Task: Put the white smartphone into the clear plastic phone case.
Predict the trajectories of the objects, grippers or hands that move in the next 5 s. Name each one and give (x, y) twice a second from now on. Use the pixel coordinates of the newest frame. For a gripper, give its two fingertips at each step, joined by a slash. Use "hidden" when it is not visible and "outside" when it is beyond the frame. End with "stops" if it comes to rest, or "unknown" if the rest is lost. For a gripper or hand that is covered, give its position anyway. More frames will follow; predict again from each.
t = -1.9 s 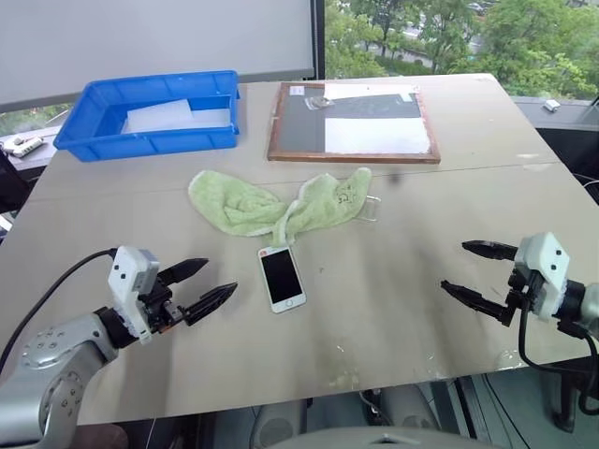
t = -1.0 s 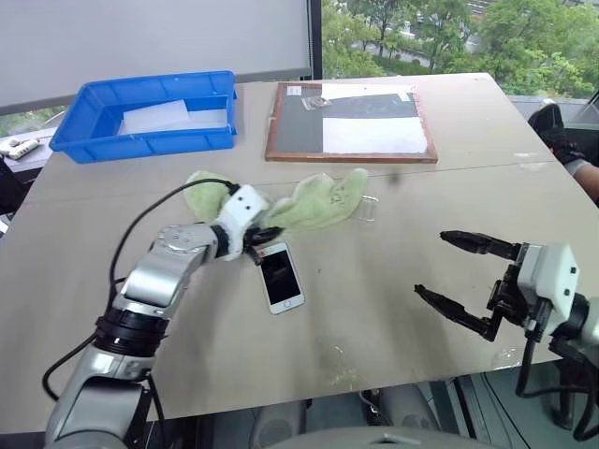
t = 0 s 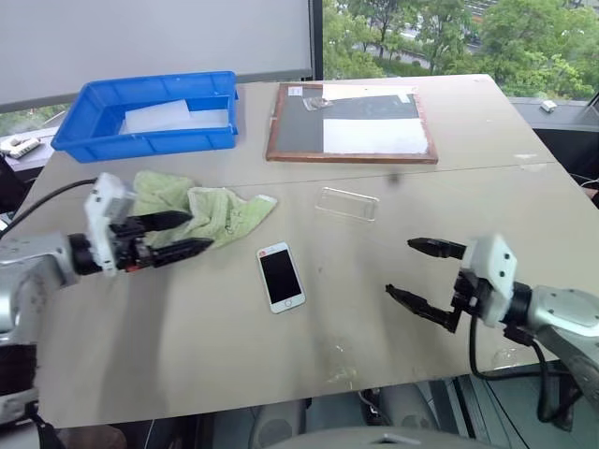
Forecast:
green towel: (197, 210) (185, 214) (186, 214) (187, 214) (192, 212) (194, 211) (194, 211) (197, 211) (203, 210) (211, 210) (214, 209)
white smartphone: (281, 278) (275, 279) (276, 278) (276, 278) (279, 276) (280, 276) (281, 276) (286, 273) (296, 275) (311, 282) (330, 292)
clear plastic phone case: (347, 204) (341, 204) (330, 201) (319, 198) (260, 230) (229, 251) (225, 254) (229, 254) (232, 255) stops
left gripper: (193, 216)/(214, 241) (294, 192)/(313, 222) (305, 198)/(316, 216) (315, 205)/(319, 211) (256, 242)/(258, 245) (220, 258)/(227, 269) (241, 268)/(259, 291) (282, 273)/(290, 285) (304, 273)/(303, 278) (307, 272)/(306, 277) (317, 278)/(314, 283)
right gripper: (407, 242)/(386, 287) (385, 238)/(363, 279) (374, 242)/(352, 280) (363, 246)/(340, 281) (361, 245)/(340, 281) (361, 246)/(341, 282) (363, 245)/(343, 283) (373, 245)/(351, 282) (383, 251)/(360, 288) (392, 260)/(369, 297) (400, 267)/(375, 305)

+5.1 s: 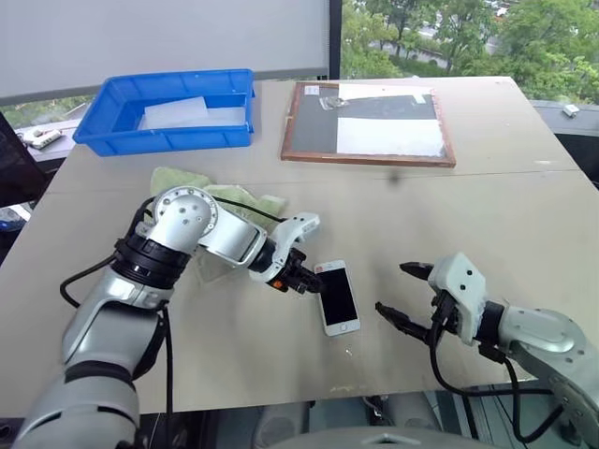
green towel: (212, 208) (203, 210) (197, 210) (197, 212) (200, 210) (201, 210) (204, 209) (204, 210) (195, 212) (190, 215) (187, 216)
white smartphone: (337, 297) (340, 295) (339, 297) (337, 296) (339, 294) (340, 293) (355, 289) (376, 284) (372, 283) (368, 282) (363, 282)
clear plastic phone case: (228, 261) (223, 262) (230, 259) (229, 257) (268, 268) (288, 268) (310, 259) (325, 253) (313, 253) (307, 255) (304, 256)
left gripper: (324, 284)/(321, 289) (343, 247)/(341, 251) (246, 237)/(265, 270) (243, 267)/(244, 269) (283, 279)/(285, 282) (311, 272)/(312, 292) (340, 263)/(339, 294) (340, 260)/(340, 290) (305, 260)/(307, 288) stops
right gripper: (400, 267)/(375, 305) (403, 273)/(379, 309) (387, 272)/(366, 311) (384, 274)/(366, 313) (380, 269)/(358, 303) (391, 271)/(365, 303) (407, 271)/(378, 300) (406, 273)/(377, 301) (392, 274)/(366, 302) (386, 271)/(358, 299) (377, 272)/(349, 299)

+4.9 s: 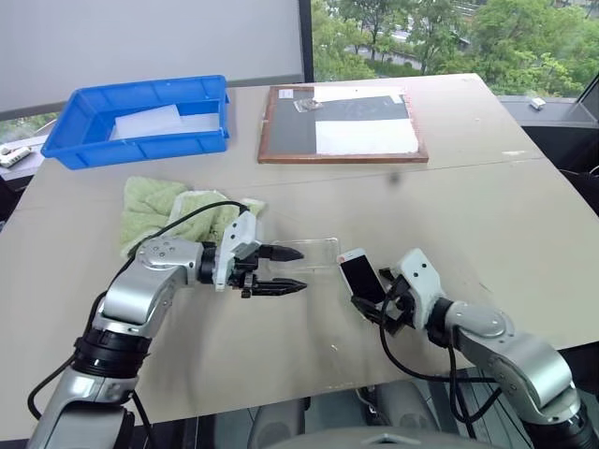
green towel: (187, 216) (184, 218) (208, 210) (199, 212) (195, 213) stops
white smartphone: (365, 282) (356, 283) (399, 271) (406, 264) (406, 259) (409, 255) (413, 251) (402, 250) (382, 250) (361, 250) (358, 248)
clear plastic phone case: (304, 255) (303, 257) (322, 251) (316, 251) (320, 252) (331, 253) (341, 254) stops
left gripper: (304, 256)/(308, 285) (303, 259)/(308, 288) (294, 255)/(303, 281) (285, 256)/(295, 283) (293, 259)/(303, 281) (316, 264)/(322, 278) (338, 268)/(341, 274) (327, 265)/(333, 276) (298, 261)/(309, 285) (268, 256)/(285, 294) (262, 265)/(279, 303)
right gripper: (379, 271)/(351, 298) (367, 274)/(342, 300) (410, 264)/(386, 287) (413, 251)/(401, 280) (410, 244)/(402, 277) (414, 240)/(405, 274) (418, 236)/(408, 272) (405, 233)/(399, 270) (383, 232)/(381, 267) (360, 231)/(364, 265) (356, 229)/(363, 263)

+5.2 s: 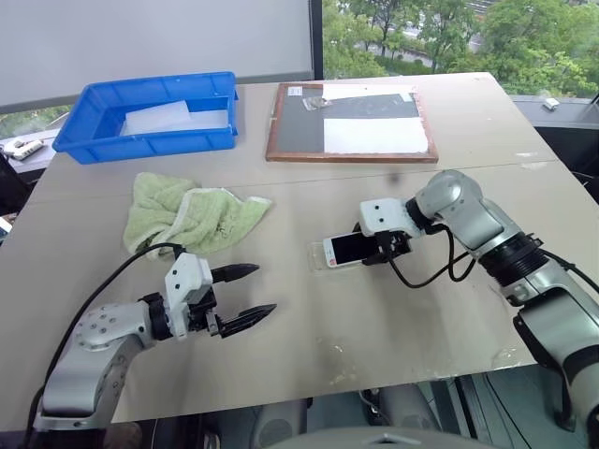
white smartphone: (357, 248) (357, 249) (358, 250) (356, 250) (356, 251) (356, 252) (356, 250) (353, 250) (341, 248) (335, 238) (330, 238)
clear plastic phone case: (343, 254) (343, 254) (343, 254) (342, 255) (342, 256) (343, 257) (341, 256) (343, 255) (342, 251) (334, 242) (329, 240)
left gripper: (259, 267)/(277, 305) (263, 262)/(281, 300) (264, 255)/(282, 291) (267, 251)/(286, 287) (269, 251)/(289, 285) (276, 254)/(293, 281) (299, 267)/(301, 269) (310, 266)/(312, 269) (307, 258)/(309, 261) (297, 236)/(298, 239) (285, 236)/(286, 239)
right gripper: (355, 228)/(362, 262) (352, 229)/(363, 271) (344, 233)/(349, 252) (339, 244)/(340, 248) (336, 251)/(337, 256) (344, 249)/(345, 254) (385, 228)/(385, 232) (387, 242)/(388, 246) (374, 247)/(375, 250) (365, 248)/(365, 252) (363, 243)/(363, 247)

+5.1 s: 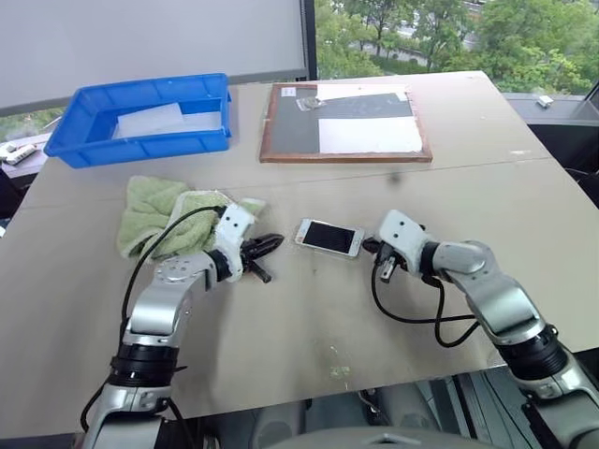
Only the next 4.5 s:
green towel: (186, 218) (186, 218) (187, 218) (191, 217) (191, 223) (192, 229) (192, 228) (194, 227) (193, 224) (190, 217)
white smartphone: (329, 238) (329, 238) (330, 238) (332, 239) (330, 242) (328, 246) (330, 246) (332, 246) (335, 247) (340, 250)
clear plastic phone case: (328, 239) (328, 239) (329, 240) (331, 240) (330, 244) (328, 247) (330, 247) (332, 247) (335, 248) (340, 251)
left gripper: (283, 236)/(284, 239) (301, 226)/(302, 229) (326, 234)/(327, 238) (324, 235)/(325, 239) (323, 240)/(324, 244) (323, 245)/(324, 249) (324, 245)/(325, 248) (325, 244)/(326, 248) (319, 235)/(324, 241) (302, 214)/(317, 224)
right gripper: (362, 242)/(362, 246) (366, 234)/(366, 237) (357, 239)/(357, 243) (352, 247)/(352, 251) (348, 249)/(348, 253) (344, 252)/(344, 255) (345, 248)/(346, 251) (347, 242)/(348, 246) (360, 235)/(354, 246) (389, 223)/(368, 249)

